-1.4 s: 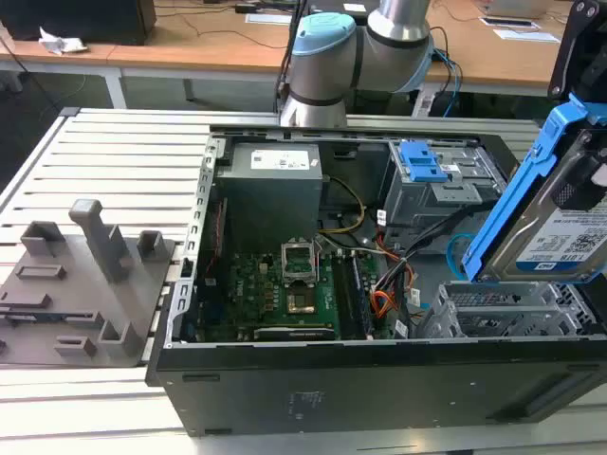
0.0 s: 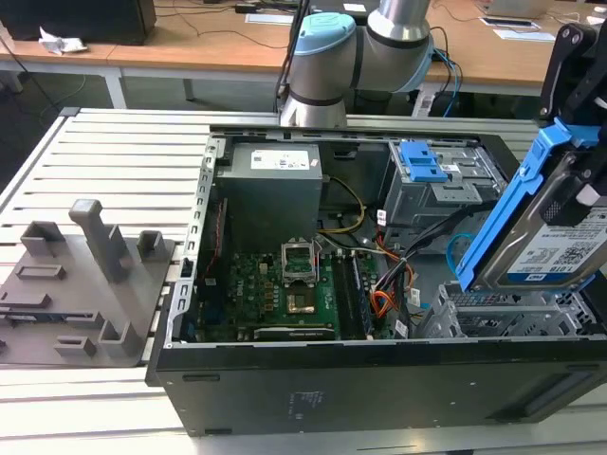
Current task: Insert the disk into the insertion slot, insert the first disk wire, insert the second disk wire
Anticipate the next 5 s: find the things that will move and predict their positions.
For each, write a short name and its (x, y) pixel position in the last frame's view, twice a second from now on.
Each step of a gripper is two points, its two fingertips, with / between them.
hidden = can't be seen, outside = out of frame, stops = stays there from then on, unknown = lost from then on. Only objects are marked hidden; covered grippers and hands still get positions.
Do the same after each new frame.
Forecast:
hard disk in blue caddy: (560, 212) (556, 218) (552, 224) (547, 230) (543, 236) (540, 238) (537, 240) (533, 243) (530, 246) (527, 251) (524, 255)
gripper: (534, 192)/(552, 217) (531, 196)/(548, 222) (528, 201)/(545, 227) (524, 207)/(540, 233) (518, 218)/(533, 243) (521, 211)/(536, 235) (515, 217)/(529, 241) (512, 220)/(525, 243) (506, 229)/(519, 252) (504, 232)/(516, 255) (502, 235)/(515, 258)

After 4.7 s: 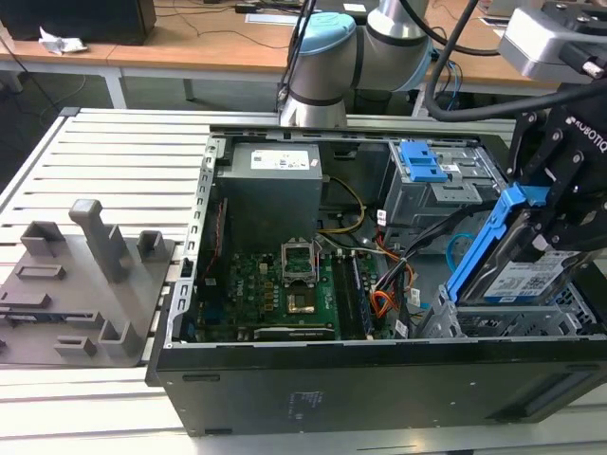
hard disk in blue caddy: (525, 253) (523, 257) (520, 260) (518, 264) (515, 267) (505, 285) (484, 324) stops
gripper: (503, 233)/(516, 256) (501, 236)/(513, 259) (499, 239)/(511, 262) (497, 242)/(509, 265) (495, 245)/(507, 268) (494, 246)/(506, 269) (493, 243)/(508, 272) (497, 253)/(502, 263) (501, 258)/(501, 258) (513, 262)/(514, 263) (511, 273)/(511, 274)

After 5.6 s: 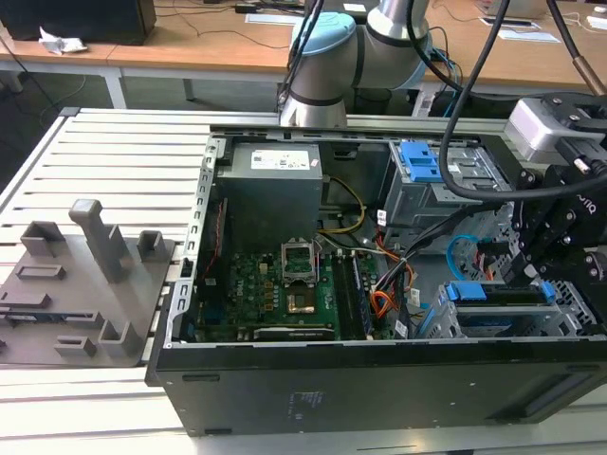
gripper: (510, 279)/(511, 279) (510, 279)/(510, 279) (510, 279)/(510, 280) (508, 276)/(512, 283) (506, 271)/(515, 288) (513, 271)/(522, 288) (528, 269)/(537, 286) (519, 248)/(528, 263) (503, 234)/(511, 249) (490, 237)/(498, 252) (488, 241)/(495, 255)

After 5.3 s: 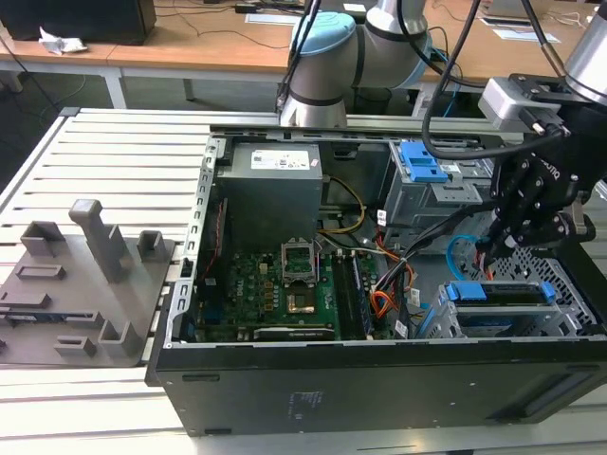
multicoloured power wire with black plug: (487, 259) (488, 259) (493, 262) (497, 266) (501, 271) stops
gripper: (489, 242)/(495, 254) (494, 246)/(496, 251) (503, 249)/(506, 254) (509, 259)/(512, 265) (515, 270)/(518, 276) (517, 274)/(521, 280) (517, 275)/(520, 282) stops

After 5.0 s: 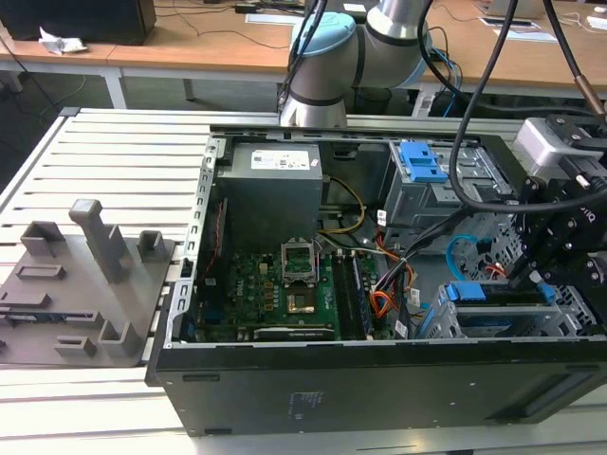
gripper: (514, 278)/(517, 285) (513, 281)/(516, 287) (512, 282)/(515, 288) (510, 275)/(519, 292) (524, 258)/(534, 275) (530, 256)/(536, 266) (533, 260)/(534, 261) (533, 260)/(533, 261) (520, 261)/(521, 261) (512, 261)/(512, 261) (512, 261)/(512, 261)

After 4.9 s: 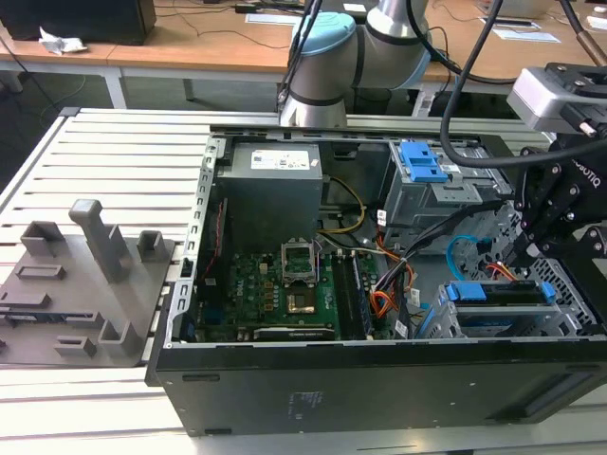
blue SATA data cable: (461, 251) (461, 251) (461, 251) (461, 251) (461, 251) (461, 251) (461, 251) (461, 251) (462, 254) (464, 259) (466, 264)
gripper: (512, 261)/(512, 261) (512, 261)/(512, 261) (508, 253)/(517, 269) (504, 246)/(512, 262) (500, 241)/(511, 257) (493, 231)/(503, 246) (475, 236)/(485, 250) (475, 246)/(478, 251) (475, 246)/(478, 251) (483, 262)/(486, 267) (484, 273)/(488, 278)

